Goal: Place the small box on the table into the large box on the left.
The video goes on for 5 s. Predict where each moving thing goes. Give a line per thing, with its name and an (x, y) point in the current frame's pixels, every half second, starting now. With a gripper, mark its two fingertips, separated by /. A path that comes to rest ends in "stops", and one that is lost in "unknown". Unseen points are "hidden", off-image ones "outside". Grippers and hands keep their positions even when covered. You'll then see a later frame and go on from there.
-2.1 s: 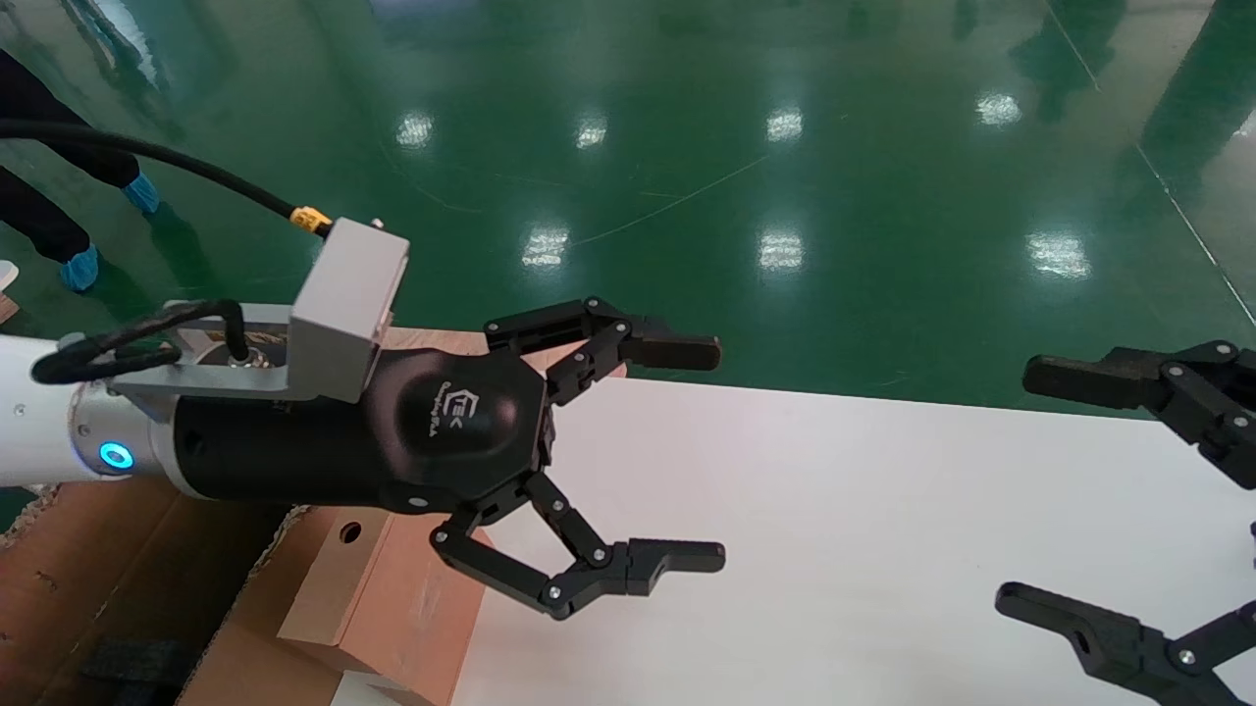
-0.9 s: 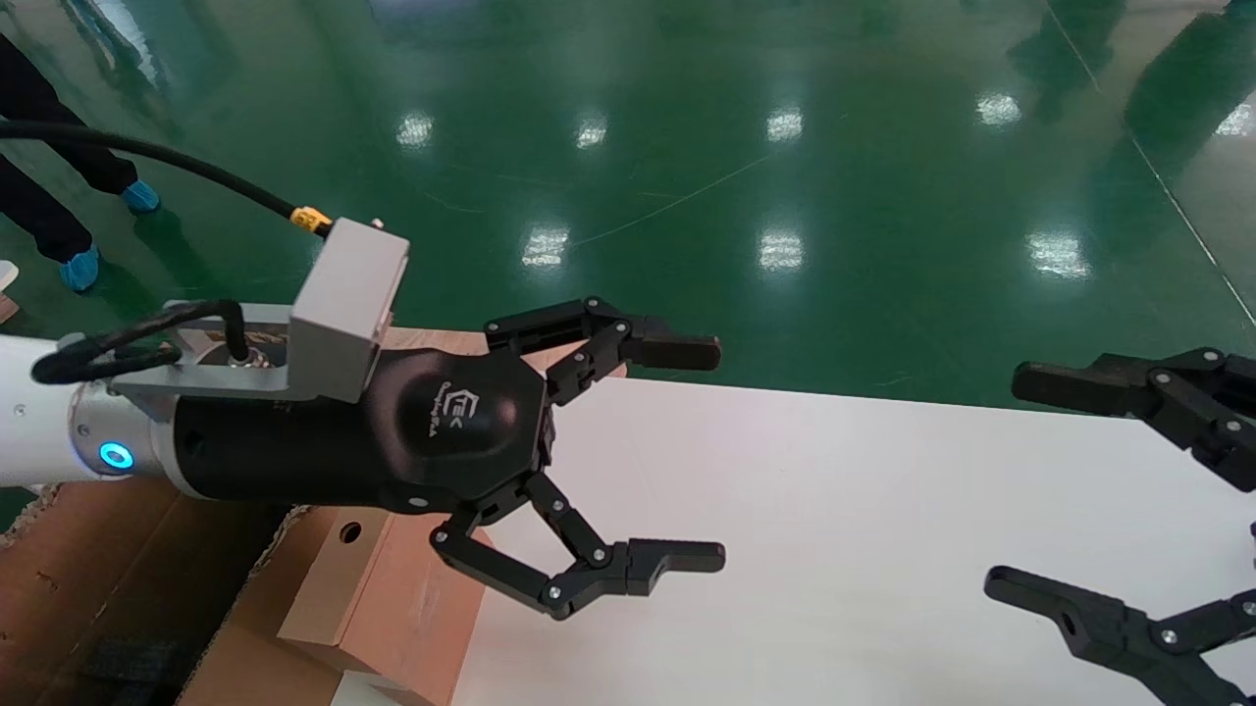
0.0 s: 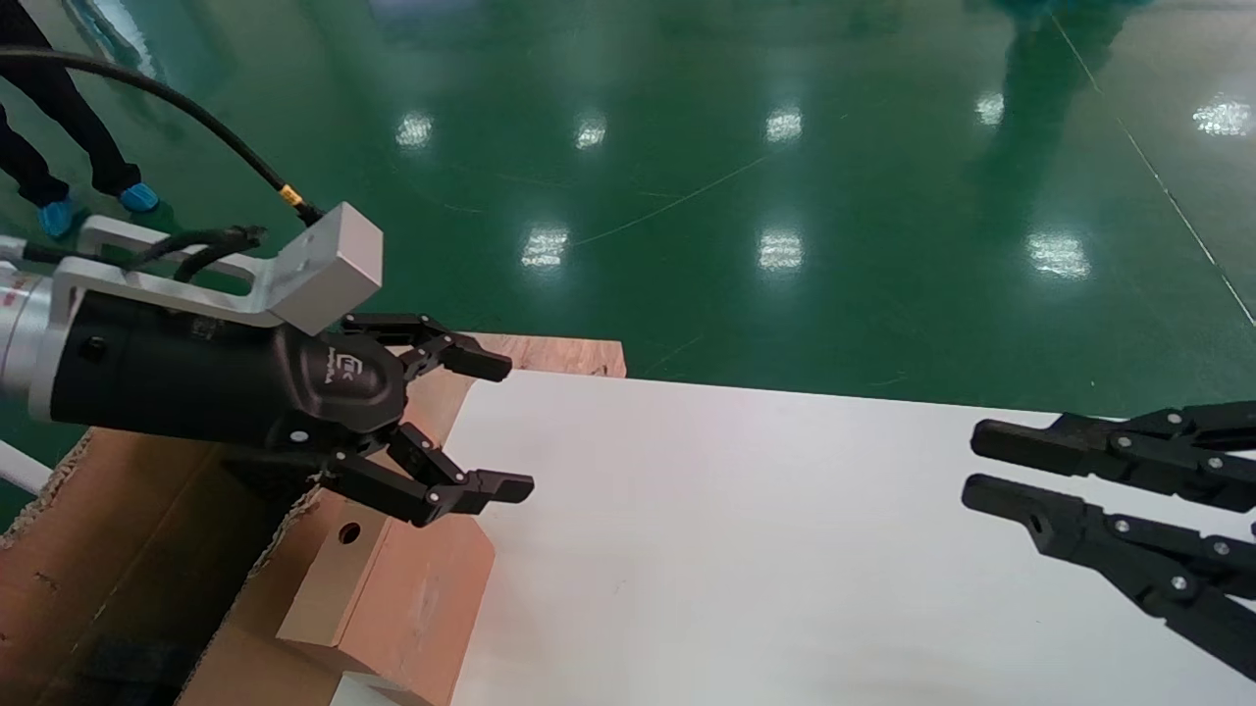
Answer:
robot's left gripper: (547, 473)/(539, 369) (577, 450)/(559, 362) (521, 418)/(484, 351) (459, 471)/(414, 411) (440, 509)/(391, 453) (448, 516)/(397, 464) (449, 519)/(398, 467) (445, 533)/(394, 480) (441, 550)/(392, 495) stops
robot's right gripper: (1223, 573)/(1234, 494) (1220, 539)/(1223, 521) (1220, 536)/(1222, 524) (1220, 536)/(1222, 524) (1220, 536)/(1222, 524) (1220, 536)/(1222, 524) (1220, 536)/(1222, 524) (1220, 536)/(1222, 524) (1220, 536)/(1222, 524) (1221, 538)/(1223, 521) (1223, 571)/(1234, 494)

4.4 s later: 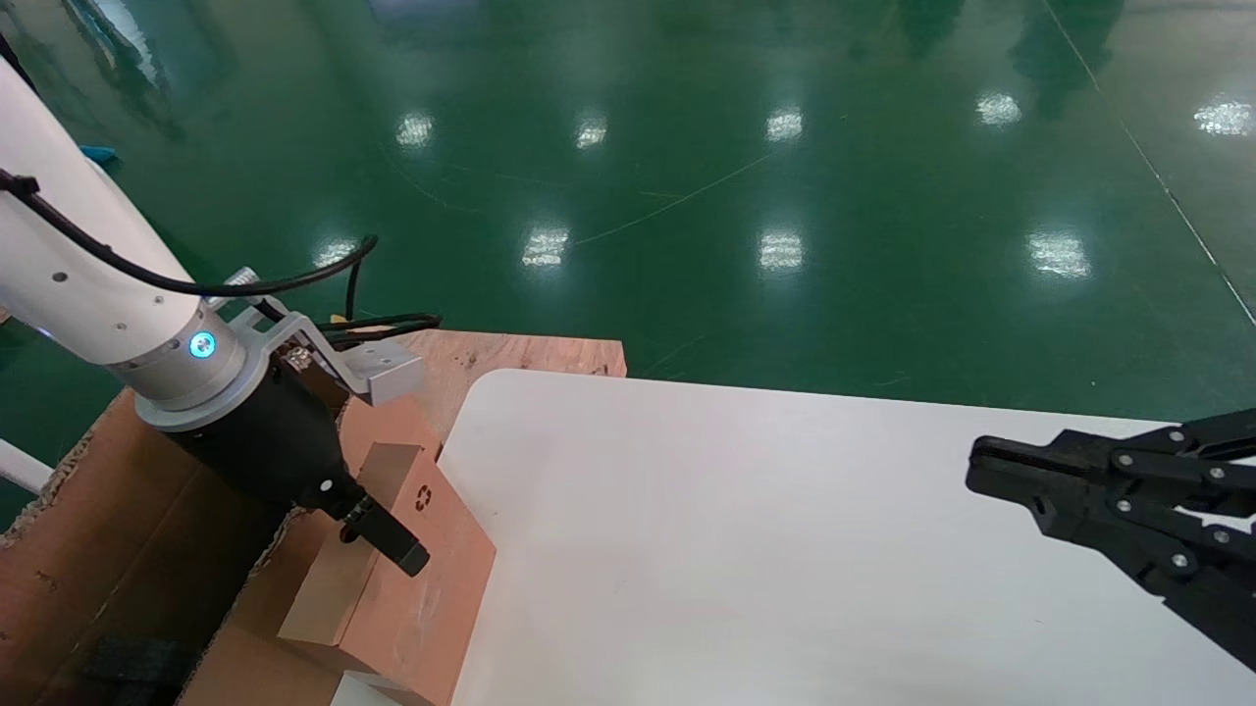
small brown cardboard box: (389, 578) (391, 579) (394, 580) (377, 536) (280, 312) (188, 173) (141, 354) (188, 444) (195, 478) (201, 512) (198, 518)
robot's left gripper: (443, 552)/(394, 497) (442, 551)/(394, 498) (438, 547)/(401, 506) (452, 495)/(434, 477) (466, 199)/(455, 190) (205, 132)/(192, 121) (154, 311)/(141, 305) (237, 397)/(227, 392) (258, 422)/(248, 417) (235, 466)/(226, 461) (235, 465)/(226, 461)
robot's right gripper: (1221, 537)/(1223, 523) (1221, 560)/(1229, 503) (1242, 622)/outside outside outside stops

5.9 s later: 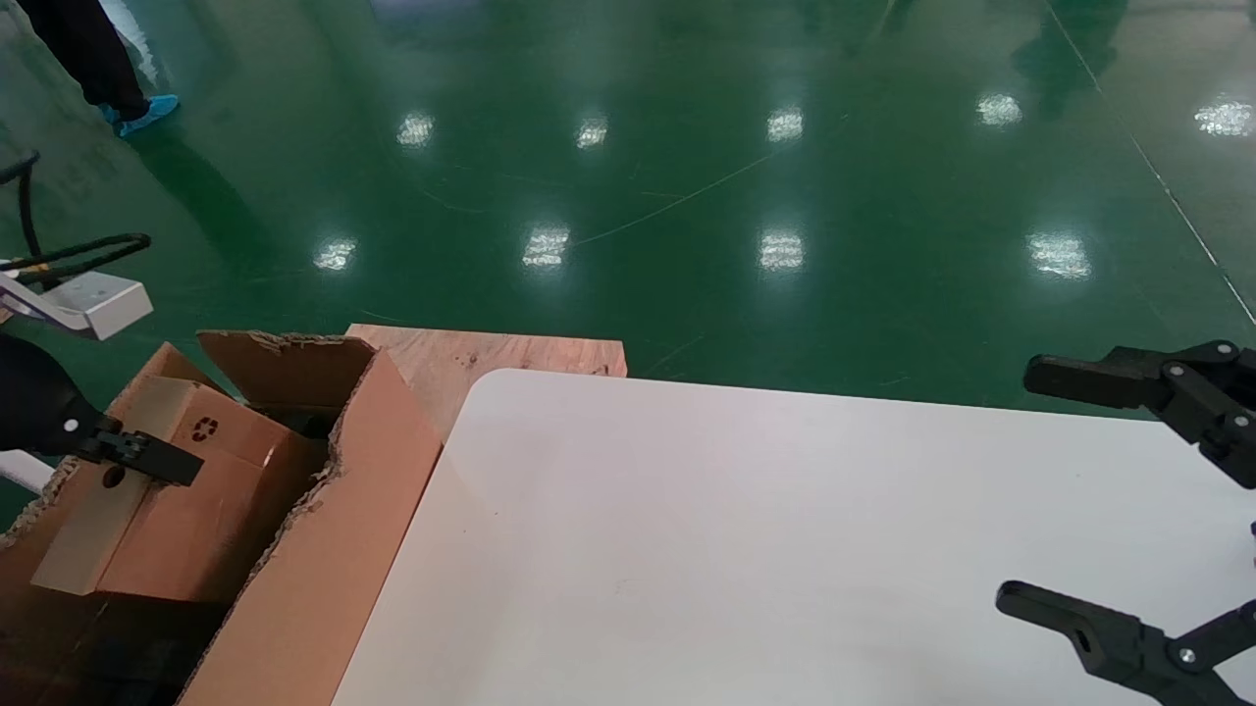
small brown cardboard box: (180, 494) (150, 515) (133, 529) (98, 555) (70, 553) (110, 559) (166, 570) (222, 580) (233, 582) stops
robot's left gripper: (219, 459)/(211, 455) (200, 478)/(191, 474) (180, 495)/(171, 491) (115, 521)/(106, 517) (79, 519)/(70, 516) (35, 515)/(24, 512) (44, 517)/(18, 509) (67, 511)/(11, 493) (225, 405)/(167, 367) (401, 315)/(348, 264) (484, 345)/(442, 287)

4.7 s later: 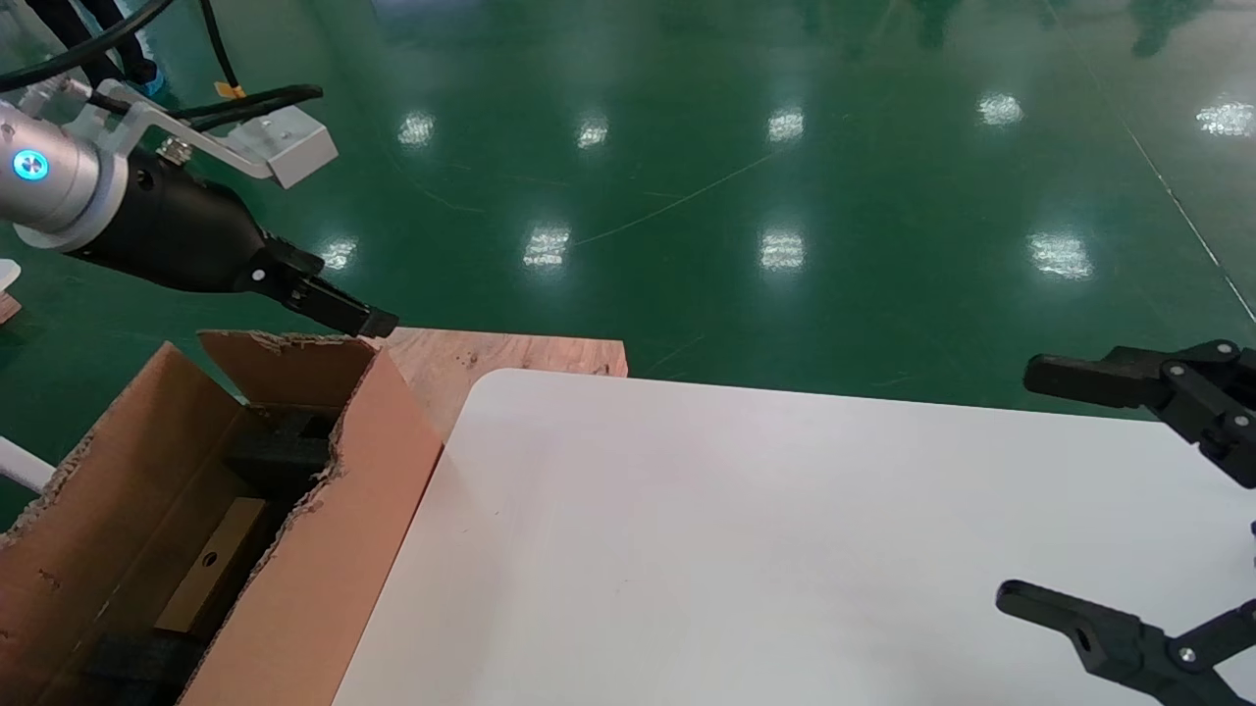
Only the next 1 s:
robot's left gripper: (428, 313)/(377, 260) (543, 379)/(507, 314) (669, 464)/(650, 375)

